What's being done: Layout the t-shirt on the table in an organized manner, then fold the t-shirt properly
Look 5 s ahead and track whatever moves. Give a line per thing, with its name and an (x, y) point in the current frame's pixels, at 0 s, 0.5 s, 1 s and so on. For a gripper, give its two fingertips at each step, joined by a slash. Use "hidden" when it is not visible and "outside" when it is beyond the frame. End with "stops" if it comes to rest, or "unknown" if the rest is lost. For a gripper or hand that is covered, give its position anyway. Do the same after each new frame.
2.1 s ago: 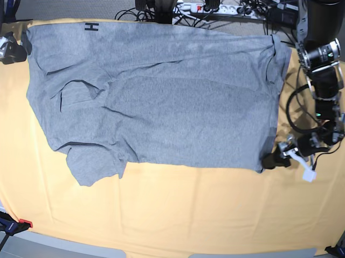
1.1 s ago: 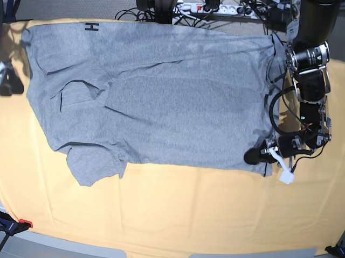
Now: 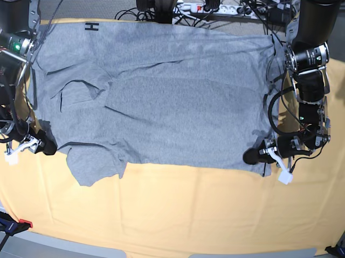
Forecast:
grey t-shirt: (153, 97) (153, 98) (155, 108) (159, 130) (158, 127) (156, 123) (156, 120) (154, 114) (152, 109) stops
robot's left gripper: (249, 160)/(249, 160) (250, 161)/(249, 161) (256, 174)/(256, 174) (264, 201)/(263, 201) (248, 180)/(248, 180) (260, 171)/(260, 171) (269, 170)/(268, 170) (256, 147)/(255, 147) (274, 142)/(274, 142) (269, 129)/(268, 129) (273, 130)/(266, 133)
robot's right gripper: (57, 153)/(48, 149) (60, 149)/(59, 148) (54, 166)/(53, 166) (48, 186)/(47, 186) (55, 163)/(54, 163) (53, 154)/(52, 154) (52, 149)/(51, 149) (48, 142)/(47, 142) (47, 141)/(46, 142) (47, 139)/(42, 141) (51, 168)/(40, 171)

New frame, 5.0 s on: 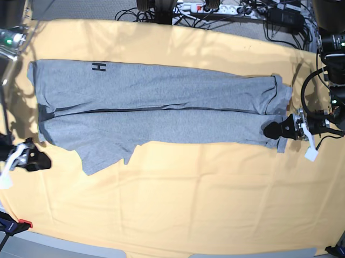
robot's right gripper: (51, 168)/(40, 171) (91, 163)/(79, 164) (96, 158)/(84, 157) (107, 157)/(100, 156) (103, 172)/(102, 172) (99, 118)/(98, 118) (98, 109)/(82, 123) (97, 134)/(84, 140) (98, 140)/(86, 145) (106, 137)/(96, 141) (108, 141)/(107, 142)

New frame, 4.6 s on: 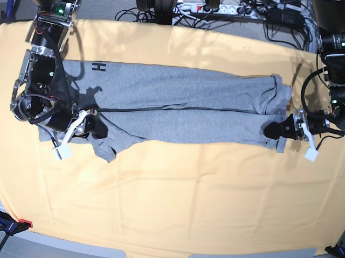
robot's left gripper: (273, 131)/(266, 133) (273, 131)/(266, 133) (273, 131)/(267, 134) (299, 147)/(295, 152) (327, 149)/(323, 154) (333, 149)/(329, 154) (315, 151)/(310, 156) (266, 149)/(258, 148) (265, 147)/(256, 145) (289, 155)/(279, 155) (277, 143)/(266, 142)
robot's right gripper: (107, 137)/(102, 139) (109, 137)/(108, 138) (105, 94)/(104, 96) (94, 70)/(93, 71) (88, 63)/(73, 74) (92, 98)/(91, 99) (97, 95)/(96, 95) (98, 93)/(97, 94) (97, 92)/(97, 92) stops

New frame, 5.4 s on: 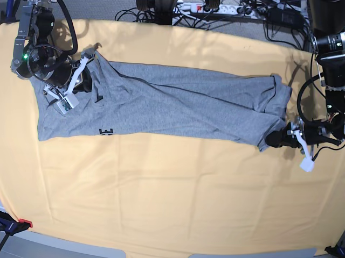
robot's left gripper: (271, 143)/(269, 143) (275, 142)/(264, 141) (273, 142)/(264, 142) (272, 143)/(262, 141) (269, 147)/(261, 145) (271, 141)/(263, 139) (265, 137)/(265, 137) (275, 131)/(274, 131) (281, 121)/(281, 121) (286, 134)/(286, 134) (289, 131)/(289, 131)
robot's right gripper: (98, 90)/(97, 90) (98, 90)/(97, 90) (98, 90)/(97, 90) (98, 90)/(97, 90) (98, 90)/(97, 90) (99, 90)/(99, 91) (99, 90)/(99, 91) (99, 90)/(99, 91) (97, 90)/(96, 90) (96, 90)/(95, 90) (91, 95)/(90, 95)

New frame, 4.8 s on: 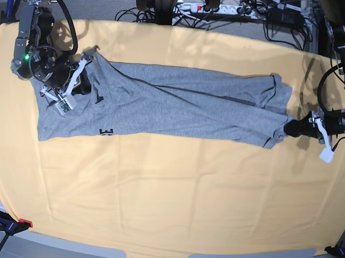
grey t-shirt: (154, 102) (154, 101) (154, 101) (154, 101) (154, 101) (154, 101) (154, 101) (154, 101) (157, 102) (161, 103) (165, 105)
robot's left gripper: (288, 133)/(287, 133) (282, 111)/(281, 111) (278, 111)/(278, 111) (285, 112)/(285, 111) (291, 112)/(281, 105) (323, 139)/(311, 136) (301, 116)/(289, 120) (250, 110)/(239, 108) (266, 111)/(264, 110) (272, 115)/(268, 114) (270, 118)/(269, 117)
robot's right gripper: (93, 93)/(93, 94) (89, 96)/(88, 97) (85, 96)/(85, 96) (85, 95)/(85, 95) (85, 97)/(84, 97) (85, 98)/(85, 98) (86, 98)/(85, 98) (86, 98)/(85, 98) (87, 98)/(86, 98) (88, 109)/(87, 110) (83, 107)/(83, 107)

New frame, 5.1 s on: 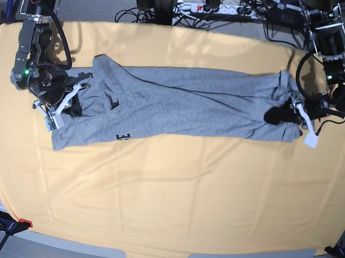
grey t-shirt: (165, 105) (160, 106) (135, 105) (128, 105) (127, 104) (126, 103) stops
robot's left gripper: (269, 120)/(268, 120) (250, 128)/(249, 128) (193, 127)/(192, 126) (171, 121)/(156, 110) (145, 100)/(135, 83) (167, 126)/(164, 123) (163, 118)/(162, 116) (148, 115)/(142, 100) (134, 103)/(129, 86) (159, 148)/(159, 148) (201, 146)/(201, 146)

